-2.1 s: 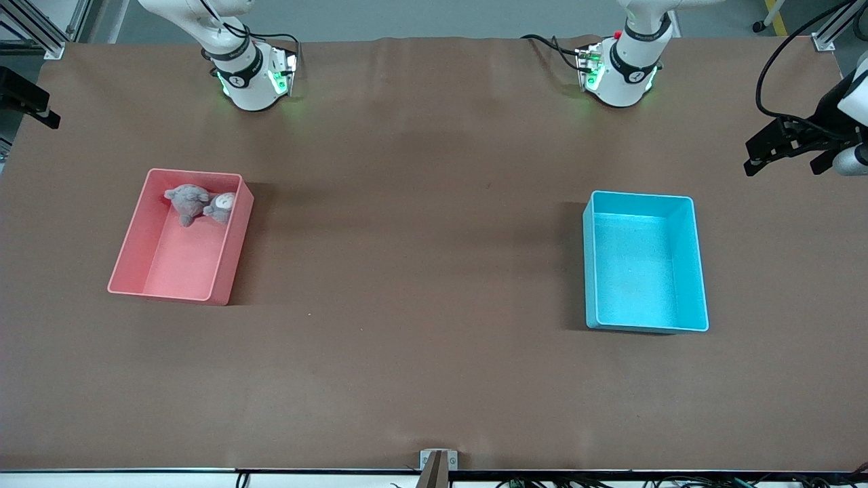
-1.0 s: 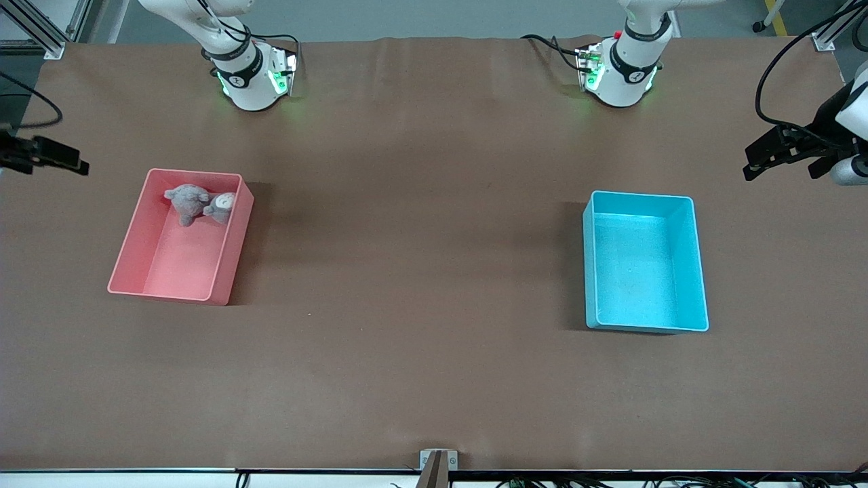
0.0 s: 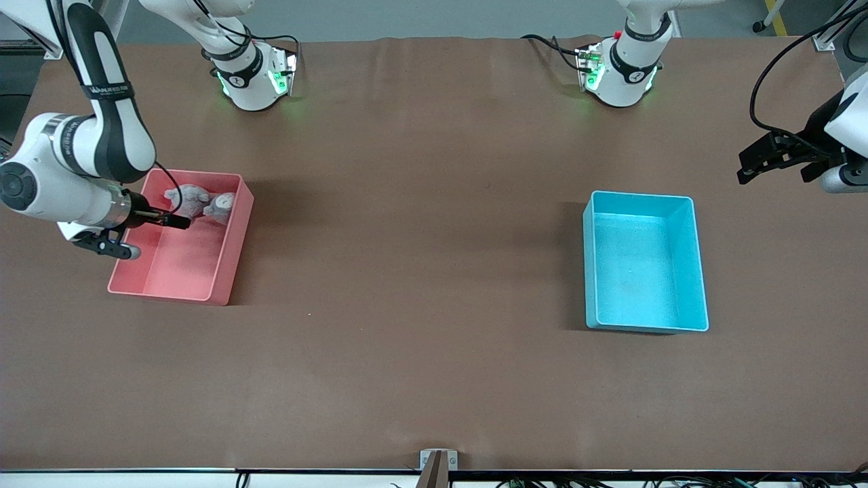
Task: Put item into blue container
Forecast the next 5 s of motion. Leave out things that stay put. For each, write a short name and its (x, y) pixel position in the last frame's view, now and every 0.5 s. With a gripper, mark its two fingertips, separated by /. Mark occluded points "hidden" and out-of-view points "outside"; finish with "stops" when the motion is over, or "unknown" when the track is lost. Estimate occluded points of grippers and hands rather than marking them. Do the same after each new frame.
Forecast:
gray plush toy: (187, 203) (187, 203) (187, 203) (188, 201) (185, 202) (172, 211) (176, 231) (277, 249) (356, 261) (394, 269) (393, 273)
robot's left gripper: (742, 179)/(801, 177) (742, 180)/(801, 177) (742, 180)/(801, 177) (749, 179)/(807, 177) (749, 179)/(807, 177) (749, 180)/(807, 177) (749, 180)/(807, 177) (748, 183)/(806, 180) (746, 185)/(804, 182) (722, 203)/(778, 202) (633, 236)/(681, 228)
robot's right gripper: (153, 213)/(187, 223) (162, 198)/(194, 209) (172, 191)/(203, 202) (178, 190)/(203, 200) (185, 193)/(194, 196) (159, 202)/(168, 206) (168, 223)/(178, 229) (278, 239)/(286, 247) (370, 249)/(376, 258) (403, 261)/(408, 269) (398, 263)/(402, 271)

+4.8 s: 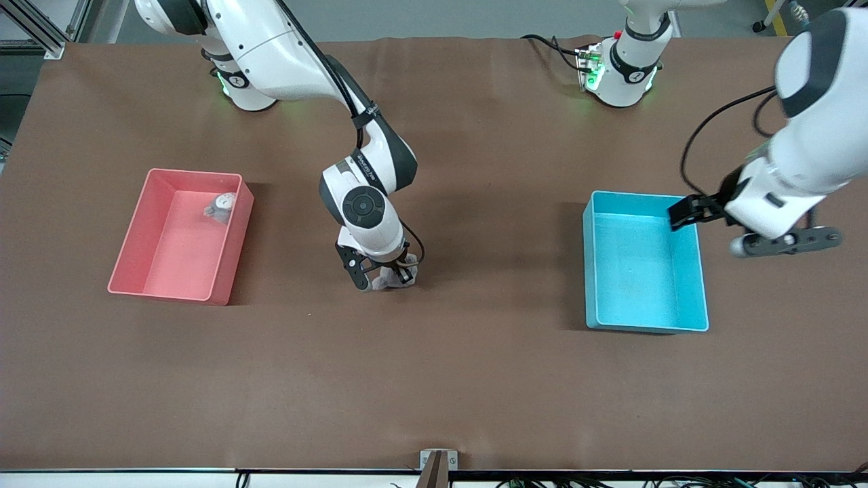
gray plush toy: (393, 272) (392, 274) (392, 274) (392, 275) (392, 277) (389, 277) (386, 275) (391, 274) (427, 281) (482, 292) (544, 293)
gray and white plush toy: (220, 207) (220, 207) (220, 207) (220, 207) (220, 207) (220, 207) (220, 207) (221, 206) (218, 209) (212, 216) (185, 224)
robot's left gripper: (673, 227)/(724, 221) (587, 255)/(631, 241) (515, 286)/(552, 266) (413, 288)/(444, 269) (382, 278)/(409, 260) (385, 278)/(403, 266) (384, 268)/(393, 263) (387, 268)/(391, 265) (416, 272)/(421, 268) (486, 285)/(490, 283) (552, 287)/(556, 285)
robot's right gripper: (398, 263)/(403, 271) (384, 259)/(396, 280) (289, 254)/(315, 284) (196, 230)/(223, 257) (190, 212)/(210, 239) (194, 202)/(211, 230) (205, 198)/(223, 225) (212, 197)/(228, 221) (219, 204)/(225, 212) (202, 216)/(206, 220) (157, 222)/(162, 226)

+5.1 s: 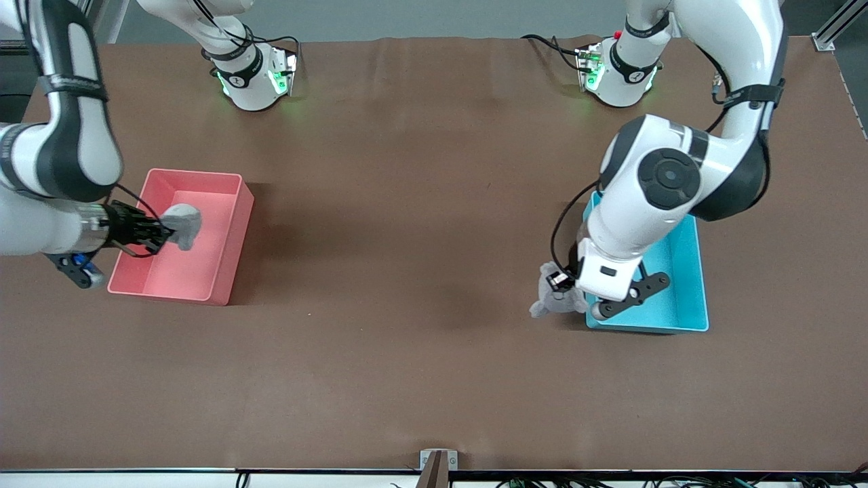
gray plush toy: (556, 293) (611, 294) (638, 289) (648, 280) (658, 271) (666, 265) stops
gray and white plush toy: (179, 225) (287, 245) (380, 262) (393, 263) (406, 265) stops
robot's left gripper: (563, 288)/(567, 286) (618, 291)/(622, 290) (647, 288)/(651, 287) (640, 278)/(644, 276) (663, 281)/(670, 277) (654, 286)/(688, 271) (550, 277)/(586, 258) (452, 284)/(477, 258) (419, 275)/(429, 242) (417, 280)/(422, 247) (412, 276)/(417, 245)
robot's right gripper: (168, 226)/(172, 230) (273, 241)/(277, 246) (372, 258)/(374, 263) (409, 260)/(411, 265) (404, 256)/(413, 274) (365, 258)/(390, 287) (252, 274)/(290, 290) (164, 262)/(206, 269) (98, 246)/(142, 251) (75, 233)/(122, 237) (47, 212)/(99, 218)

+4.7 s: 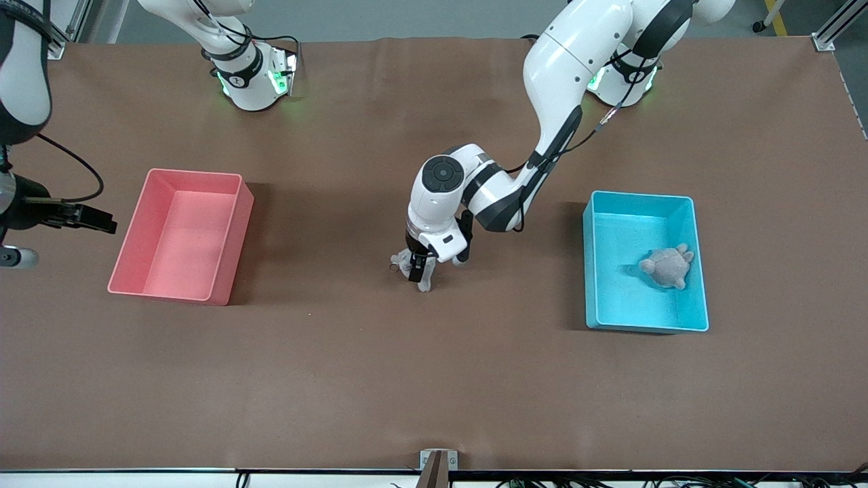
gray and white plush toy: (414, 267) (411, 264) (420, 262) (439, 260) (459, 258) (508, 240) (557, 225) (598, 214) (622, 210) (633, 231) (628, 252)
robot's left gripper: (413, 277)/(418, 244) (409, 270)/(414, 250) (406, 259)/(408, 252) (419, 260)/(423, 253) (452, 247)/(458, 240) (497, 232)/(505, 225) (557, 210)/(565, 204) (601, 205)/(609, 199) (614, 199)/(622, 193) (642, 229)/(647, 225) (629, 252)/(656, 231)
robot's right gripper: (64, 224)/(114, 229) (41, 208)/(94, 214) (30, 206)/(84, 212) (39, 198)/(92, 206) (44, 197)/(96, 204) (52, 193)/(103, 200) (48, 166)/(98, 173) (31, 151)/(84, 156) (19, 132)/(73, 137) (4, 123)/(61, 126) outside/(58, 126)

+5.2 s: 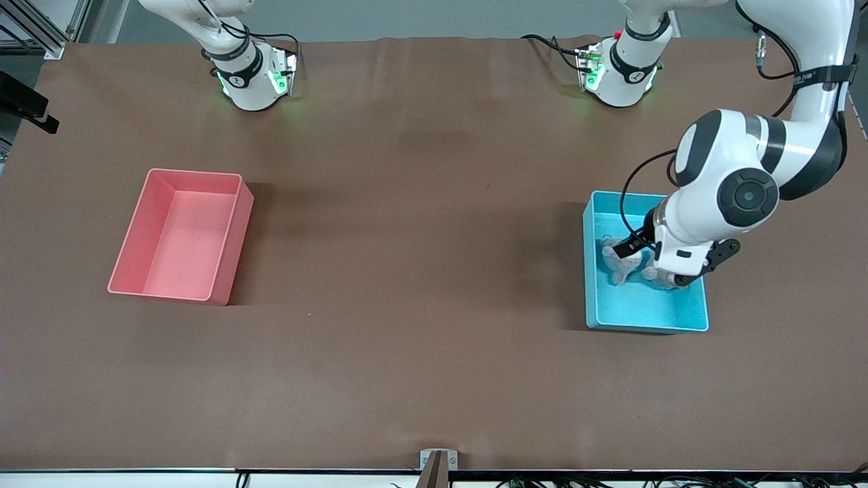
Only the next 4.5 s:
robot's left gripper: (622, 247)/(658, 223) (632, 234)/(675, 214) (721, 212)/(778, 205) (741, 190)/(805, 192) (728, 179)/(793, 182) (729, 167)/(794, 170) (731, 163)/(797, 166) (752, 169)/(813, 169) stops

